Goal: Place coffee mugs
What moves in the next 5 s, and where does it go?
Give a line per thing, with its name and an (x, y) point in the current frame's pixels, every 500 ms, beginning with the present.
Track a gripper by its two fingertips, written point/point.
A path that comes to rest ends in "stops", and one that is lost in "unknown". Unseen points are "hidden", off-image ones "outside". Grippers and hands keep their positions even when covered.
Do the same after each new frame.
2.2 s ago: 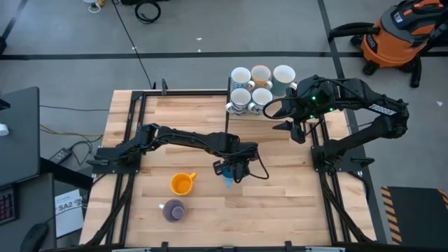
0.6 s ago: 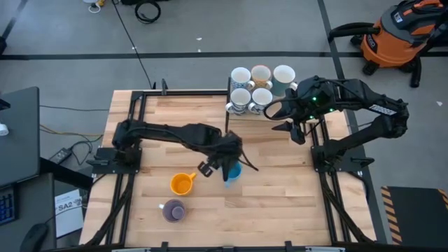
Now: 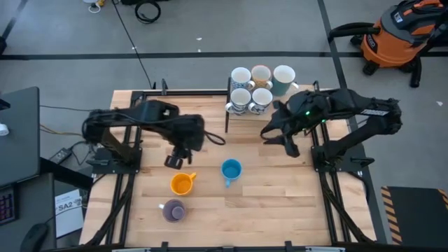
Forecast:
blue mug: (231, 171) (231, 171) (231, 171) (231, 171) (231, 171) (231, 170) (232, 170) (232, 169) hidden (265, 139) (278, 129)
robot's left gripper: (194, 146)/(192, 154) (189, 154)/(187, 162) (190, 157)/(189, 164) stops
robot's right gripper: (264, 144)/(262, 134) (247, 161)/(244, 151) (240, 178)/(236, 168) (242, 182)/(237, 174) (242, 179)/(237, 171) (242, 178)/(238, 172) (239, 176)/(238, 174) (243, 178)/(242, 177) (249, 173)/(248, 172) (262, 159)/(261, 157) (286, 140)/(285, 138)

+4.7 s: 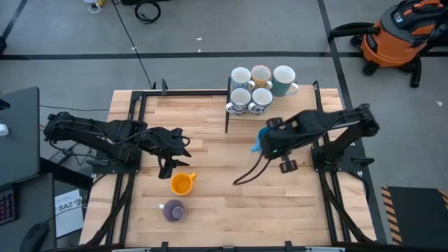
blue mug: (265, 139) (283, 123) (286, 107) (285, 103) stops
robot's right gripper: (272, 150)/(271, 149) (288, 132)/(288, 131) (291, 117)/(290, 115) (290, 111)/(290, 109) (288, 113)/(288, 111) (286, 111)/(285, 110) (285, 111)/(285, 110) (285, 112)/(284, 108) (282, 111)/(281, 105) stops

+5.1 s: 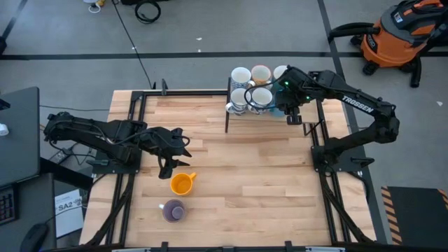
purple mug with white handle: (174, 211) (174, 211) (174, 211) (174, 211) (174, 211) (174, 211) (174, 211) (174, 211) (174, 211) (175, 212) (196, 207)
robot's left gripper: (192, 157)/(190, 164) (192, 157)/(190, 164) (192, 157)/(190, 164) (186, 162)/(186, 169) (174, 184)/(174, 189) (184, 200)/(182, 208) (193, 207)/(187, 212) (187, 205)/(180, 209) (187, 206)/(182, 209) (186, 209)/(186, 209) (201, 204)/(201, 205)
robot's right gripper: (281, 111)/(280, 103) (286, 109)/(285, 101) (284, 115)/(285, 108) (266, 133)/(265, 125) (257, 154)/(255, 146) (256, 161)/(254, 153) (255, 160)/(253, 152) (255, 160)/(253, 152) (255, 160)/(252, 152) (257, 162)/(254, 154) (267, 160)/(264, 152)

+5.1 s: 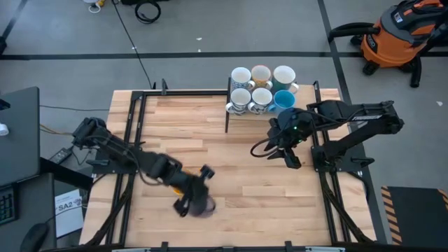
purple mug with white handle: (202, 206) (246, 156) (234, 151) (222, 148) (221, 152) stops
robot's left gripper: (209, 198)/(208, 198) (242, 144)/(242, 144) (237, 141)/(237, 142) (214, 143)/(215, 143) (213, 148)/(214, 148) (214, 147)/(217, 149) (214, 148)/(218, 150) (208, 143)/(211, 146) (199, 149)/(200, 153) stops
robot's right gripper: (268, 160)/(265, 152) (279, 159)/(276, 151) (281, 158)/(278, 150) (280, 157)/(277, 150) (279, 157)/(277, 150) (279, 157)/(277, 150) (280, 158)/(277, 150) (270, 157)/(268, 149) (239, 152)/(241, 145) (231, 149)/(235, 144) (229, 146)/(233, 140)

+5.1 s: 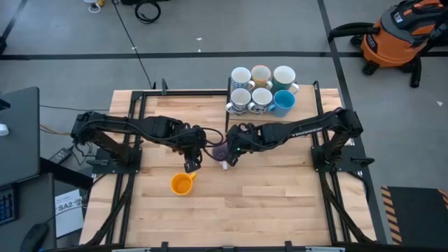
purple mug with white handle: (222, 153) (222, 153) (222, 153) (222, 153) (225, 153) (234, 155) (257, 144) (268, 149) (275, 152) stops
robot's left gripper: (198, 150)/(199, 155) (193, 154)/(194, 158) (169, 160)/(170, 164) (167, 165)/(168, 170) (167, 168)/(168, 172) stops
robot's right gripper: (228, 146)/(233, 141) (228, 146)/(233, 141) (227, 148)/(232, 142) (228, 148)/(233, 143) (229, 148)/(232, 145) (236, 148)/(236, 147) (260, 136)/(260, 135) (273, 141)/(274, 140) (277, 144)/(278, 143) stops

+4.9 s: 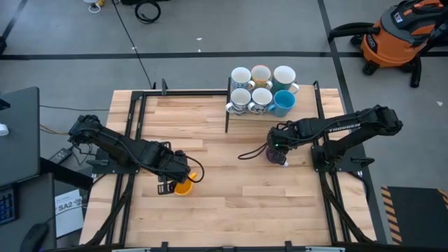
robot's right gripper: (277, 146)/(278, 144) (276, 147)/(279, 142) (276, 147)/(279, 141) (276, 146)/(279, 140) (269, 157)/(271, 151) (266, 157)/(269, 152) (271, 155)/(275, 149) (269, 156)/(273, 151) (269, 157)/(272, 152) (267, 154)/(271, 150) (268, 152)/(270, 150)

